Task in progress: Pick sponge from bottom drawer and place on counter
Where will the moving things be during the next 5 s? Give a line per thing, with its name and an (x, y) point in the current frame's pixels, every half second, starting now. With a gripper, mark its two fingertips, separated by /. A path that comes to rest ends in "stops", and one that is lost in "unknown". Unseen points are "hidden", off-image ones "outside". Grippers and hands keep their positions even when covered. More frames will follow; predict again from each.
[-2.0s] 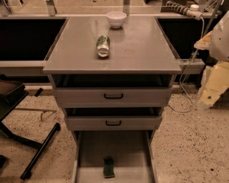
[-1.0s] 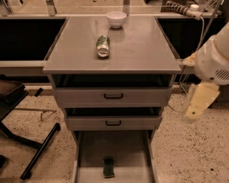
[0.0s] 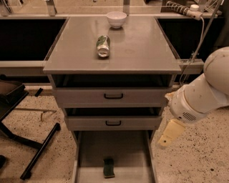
robot gripper with yellow fingers: (161, 147)/(166, 96) (154, 154)/(160, 107) (141, 168)/(153, 128) (133, 169)/(149, 134) (132, 165)/(150, 131) (124, 174)/(142, 140) (117, 182)/(136, 150) (115, 178)/(135, 147) (114, 179)/(135, 148) (111, 180)/(132, 152) (108, 182)/(128, 157)

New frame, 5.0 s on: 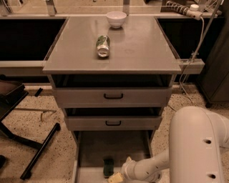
green and yellow sponge: (109, 168) (109, 168) (109, 168) (109, 168) (109, 168) (109, 168) (108, 167) (107, 165) (107, 164) (107, 163) (104, 164)
robot gripper with yellow fingers: (108, 182)/(128, 157) (106, 182)/(125, 159) (104, 182)/(123, 159) (101, 182)/(119, 161) (101, 182)/(118, 162) (98, 182)/(116, 161) (93, 179)/(112, 159) (92, 176)/(112, 157) (92, 175)/(112, 157) (92, 174)/(111, 157) (94, 170)/(106, 160)

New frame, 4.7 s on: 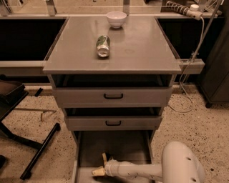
green and yellow sponge: (107, 163) (103, 165) (103, 161) (106, 151) (108, 145) (109, 142) (114, 136) (118, 132) (114, 116) (110, 96) (109, 81)
robot gripper with yellow fingers: (93, 173)/(111, 158) (95, 169)/(104, 161) (97, 161)/(103, 156) (100, 149)/(105, 145) (100, 142)/(105, 139) (101, 139)/(106, 136) (106, 135)/(110, 131) (109, 132)/(114, 127) (105, 117)/(110, 112) (101, 97)/(105, 91) (100, 82)/(104, 76)

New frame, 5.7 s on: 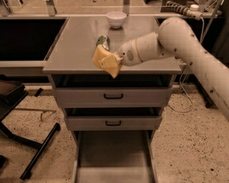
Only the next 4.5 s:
green and yellow sponge: (108, 61) (113, 44) (119, 37) (126, 36) (131, 40) (134, 46) (135, 51) stops
robot gripper with yellow fingers: (99, 62)/(103, 56) (104, 46)/(109, 41) (110, 39)/(117, 34) (117, 39)/(124, 34) (123, 42)/(130, 38) (126, 48)/(133, 44) (128, 54)/(135, 49) (127, 56)/(135, 51) (128, 56)/(136, 51) (123, 57)/(139, 50)

